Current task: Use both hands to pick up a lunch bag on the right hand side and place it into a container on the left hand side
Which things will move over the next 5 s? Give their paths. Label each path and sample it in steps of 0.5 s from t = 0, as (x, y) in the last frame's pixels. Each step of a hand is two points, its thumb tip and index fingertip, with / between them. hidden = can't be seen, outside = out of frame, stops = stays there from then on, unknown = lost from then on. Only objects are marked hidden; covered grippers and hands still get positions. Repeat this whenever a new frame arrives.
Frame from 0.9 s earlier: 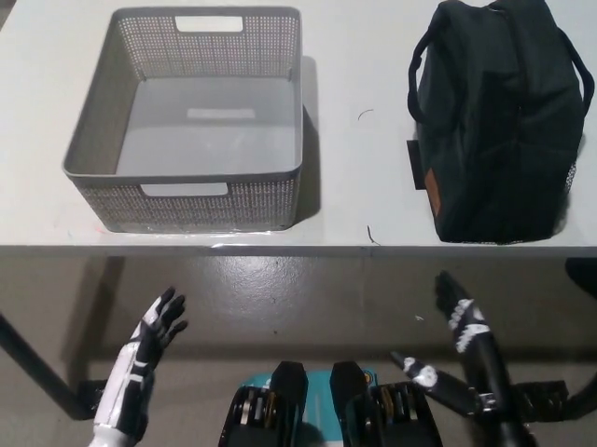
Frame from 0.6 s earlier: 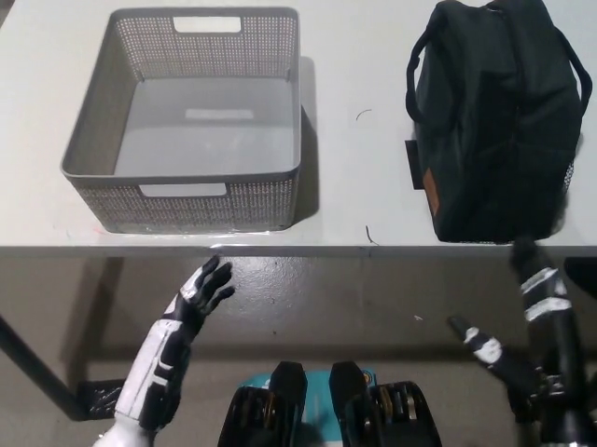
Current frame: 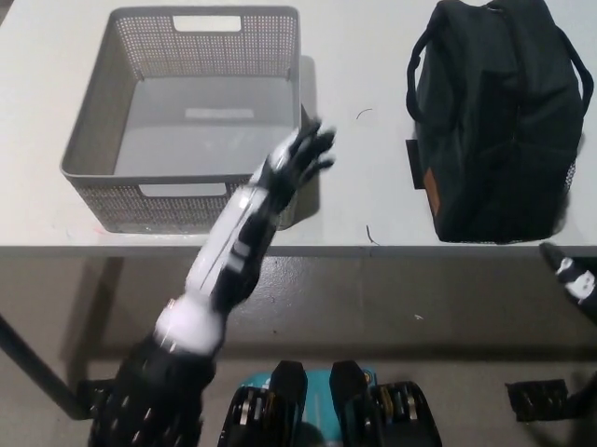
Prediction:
dark green lunch bag: (499, 118) (499, 118) (499, 118) (499, 118) (499, 118) (501, 117) (479, 114) (476, 108) (480, 91) (466, 38) (396, 7)
left hand: (269, 157)/(316, 121) (284, 0)/(319, 0) (315, 0)/(359, 0) (356, 0)/(391, 0) (405, 3)/(405, 35) (440, 65)/(431, 86) (451, 76)/(435, 91) (454, 65)/(437, 81) (462, 37)/(444, 53) (436, 6)/(420, 9) outside
right hand: (544, 246)/(595, 191) (578, 151)/(595, 116) (569, 96)/(595, 79) (584, 64)/(595, 70) (584, 66)/(595, 79) (555, 108)/(594, 98) (490, 117)/(550, 110) (482, 107)/(543, 108) (479, 80)/(547, 91) (471, 13)/(545, 17) outside

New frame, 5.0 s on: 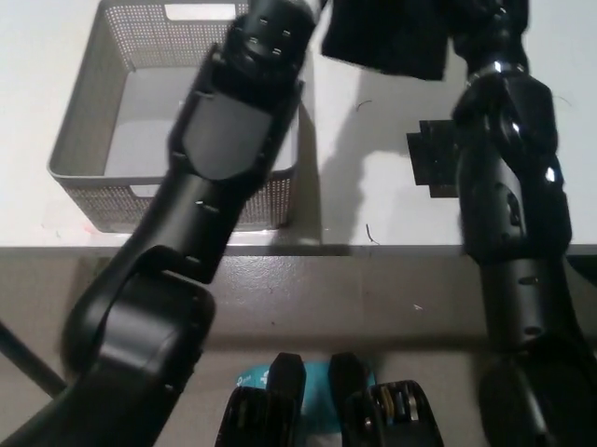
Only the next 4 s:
dark green lunch bag: (396, 7) (220, 4) (159, 27) (143, 58) (153, 82) (162, 88) (164, 89) stops
left hand: outside outside outside (69, 10)/(60, 6) (78, 26)/(84, 14) outside (63, 233)/(110, 202) (105, 279)/(149, 248) (151, 323)/(187, 295)
right hand: outside outside outside (123, 54)/(203, 13) (232, 111)/(268, 37) (365, 146)/(377, 73) (355, 250)/(388, 161) (367, 338)/(407, 258) (372, 373)/(414, 302)

